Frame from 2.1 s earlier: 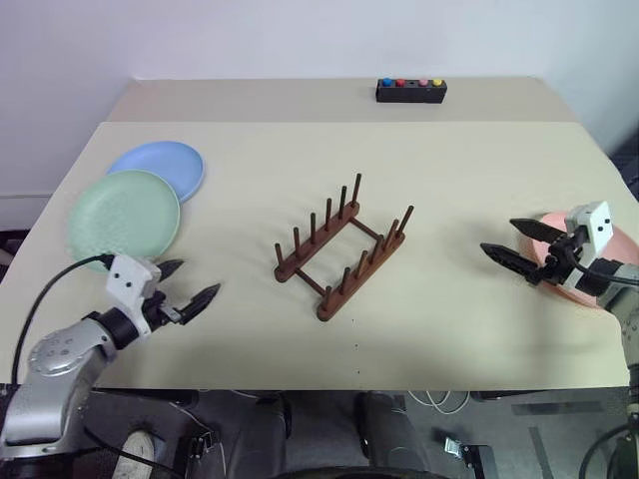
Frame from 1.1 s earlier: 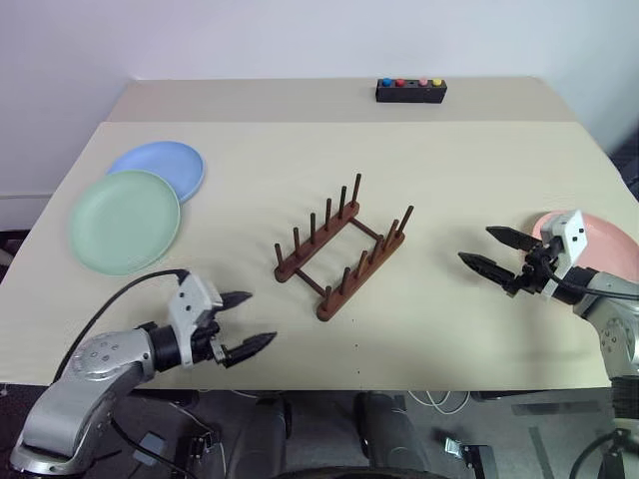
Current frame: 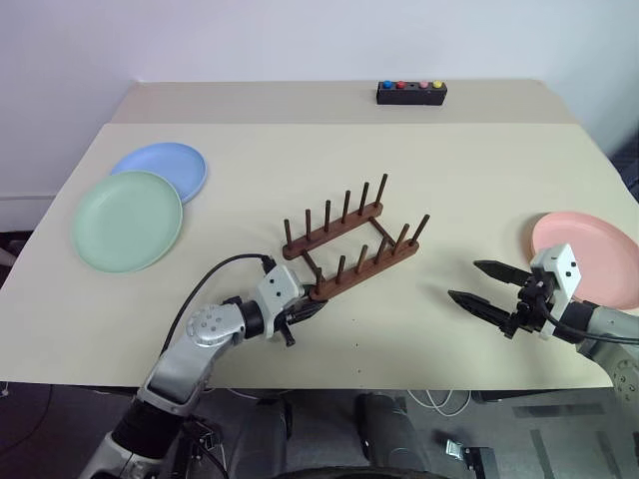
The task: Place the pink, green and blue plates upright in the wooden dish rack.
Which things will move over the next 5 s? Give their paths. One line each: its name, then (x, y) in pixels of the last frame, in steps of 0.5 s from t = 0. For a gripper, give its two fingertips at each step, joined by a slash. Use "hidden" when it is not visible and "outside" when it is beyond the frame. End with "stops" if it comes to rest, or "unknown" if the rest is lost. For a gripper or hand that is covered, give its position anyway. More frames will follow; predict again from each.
wooden dish rack: (352, 242) (372, 239) (396, 236) (401, 236) (401, 236) (400, 233) (399, 227) (398, 222) stops
left gripper: (316, 286)/(327, 300) (324, 273)/(334, 289) (340, 261)/(347, 278) (334, 248)/(339, 279) (331, 278)/(332, 283) (349, 272)/(351, 276) (349, 278)/(351, 282) (348, 285)/(350, 288) (348, 290)/(350, 293) stops
right gripper: (473, 262)/(447, 291) (476, 264)/(448, 292) (481, 266)/(451, 293) (477, 270)/(452, 294) (457, 286)/(454, 291) (445, 273)/(442, 277) (483, 262)/(467, 272) (521, 250)/(491, 267) (551, 245)/(510, 267) (552, 267)/(511, 283) (547, 267)/(539, 272)

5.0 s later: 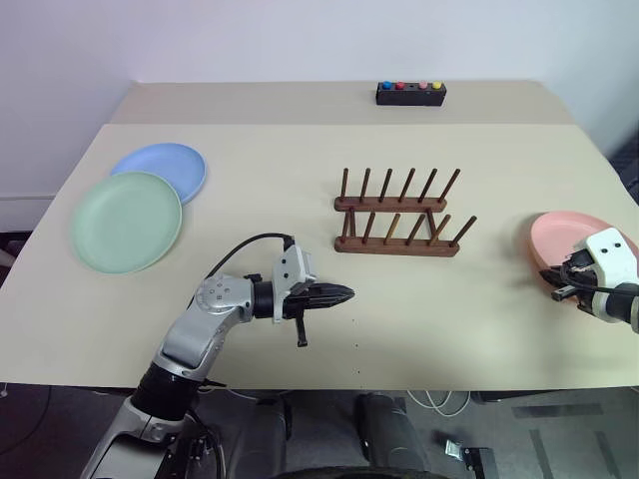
pink plate: (588, 258) (580, 101) (477, 89) (471, 123) (472, 142) (472, 154) (471, 166) (469, 183) stops
left gripper: (352, 290)/(354, 294) (356, 287)/(357, 291) (354, 284)/(355, 288) (353, 280)/(354, 284) (351, 269)/(353, 273) (351, 268)/(353, 272) (351, 267)/(353, 271) (350, 266)/(352, 270) (323, 248)/(332, 256) (179, 182)/(220, 194) (60, 226)/(91, 203)
right gripper: (547, 267)/(539, 272) (534, 133)/(522, 138) (485, 103)/(475, 108) (490, 123)/(479, 126) (495, 133)/(486, 134) (500, 134)/(492, 135) (504, 135)/(498, 136) (519, 122)/(511, 131) (532, 96)/(523, 111) (403, 136)/(379, 194) (363, 166)/(346, 224)

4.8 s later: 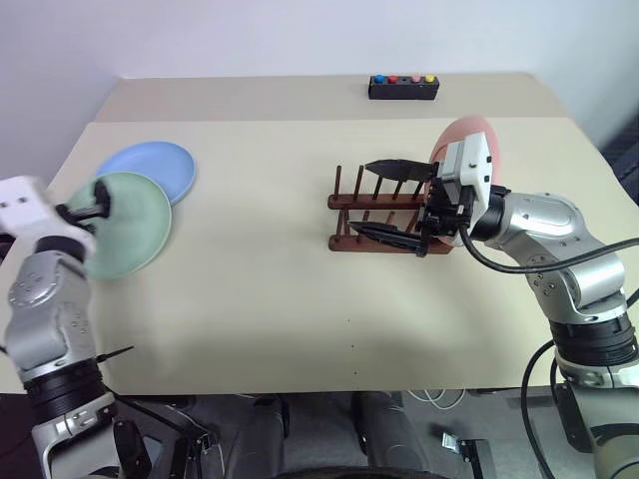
green plate: (125, 222) (125, 222) (129, 214) (134, 190) (253, 91) (315, 96) (332, 100) (350, 94) (380, 74) (409, 54) (413, 104)
left gripper: (58, 203)/(100, 181) (62, 261)/(78, 237) (72, 249)/(82, 234) (77, 218)/(81, 212) (182, 87)/(187, 82) (247, 85)/(252, 81) (264, 88)/(269, 85) (267, 103)/(278, 104) (257, 135)/(284, 148) (248, 168)/(290, 192) (296, 224)/(324, 262)
right gripper: (364, 166)/(347, 224) (361, 168)/(344, 224) (361, 169)/(345, 226) (362, 170)/(346, 228) (344, 157)/(330, 220) (333, 147)/(323, 206) (331, 165)/(330, 188) (346, 157)/(344, 167) (388, 119)/(373, 129) (429, 80)/(401, 91) (435, 115)/(411, 120)

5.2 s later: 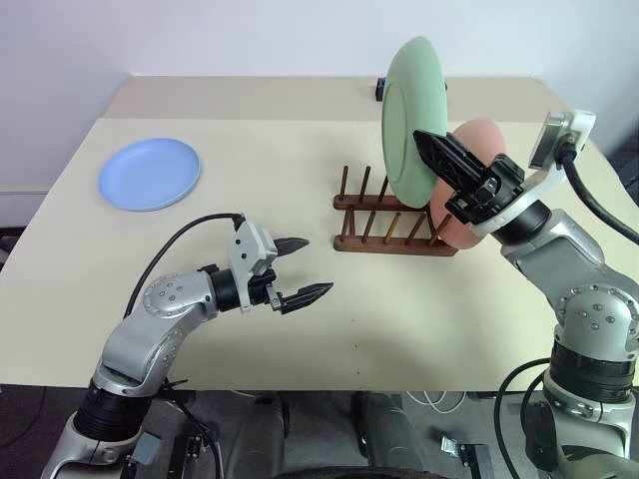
green plate: (414, 123) (418, 135) (423, 148) (421, 164) (417, 182) stops
blue plate: (149, 174) (149, 174) (149, 174) (149, 174) (149, 174) (149, 174) (149, 174) (151, 174) (171, 156) (238, 83) (342, 96)
left gripper: (310, 242)/(333, 283) (307, 243)/(332, 285) (306, 244)/(330, 285) (305, 242)/(330, 284) (305, 241)/(329, 281) (287, 223)/(316, 258) (126, 198)/(162, 180) (122, 207)/(141, 193) (124, 180)/(130, 176) (169, 86)/(175, 82) (268, 76)/(278, 70)
right gripper: (436, 131)/(413, 132) (439, 138)/(418, 138) (442, 144)/(422, 143) (445, 145)/(422, 144) (446, 144)/(419, 143) (463, 55)/(430, 71) (394, 97)/(353, 144) (403, 98)/(359, 139) (400, 112)/(358, 155) (361, 131)/(334, 192) (332, 136)/(318, 194)

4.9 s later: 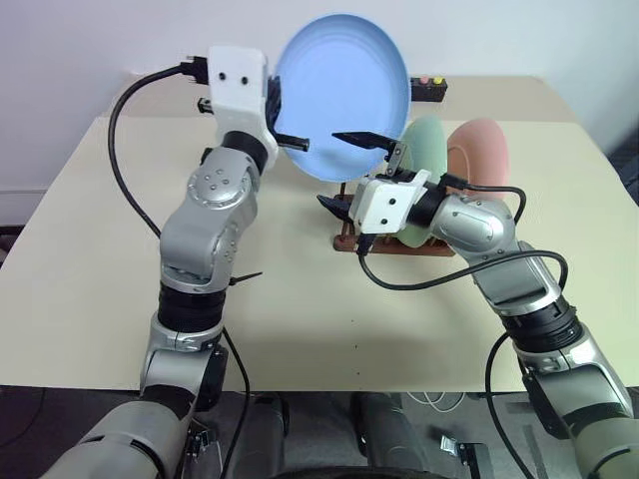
blue plate: (342, 97) (341, 95) (340, 93) (338, 92) (343, 98) (347, 104) (352, 128) (361, 144) (358, 179) stops
left gripper: (274, 80)/(279, 76) (248, 58)/(277, 49) (223, 37)/(275, 22) (175, 0)/(246, 0) (213, 103)/(267, 117) (251, 207)/(288, 235) (266, 219)/(299, 251) (273, 224)/(305, 256) (273, 224)/(305, 256) (274, 224)/(306, 256) (263, 226)/(295, 256)
right gripper: (332, 134)/(316, 196) (332, 147)/(323, 190) (332, 160)/(329, 183) (332, 171)/(333, 179) (344, 149)/(338, 154) (357, 127)/(342, 130) (363, 140)/(348, 142) (376, 146)/(361, 146) (376, 151)/(349, 151) (379, 134)/(348, 155) (448, 181)/(416, 202)

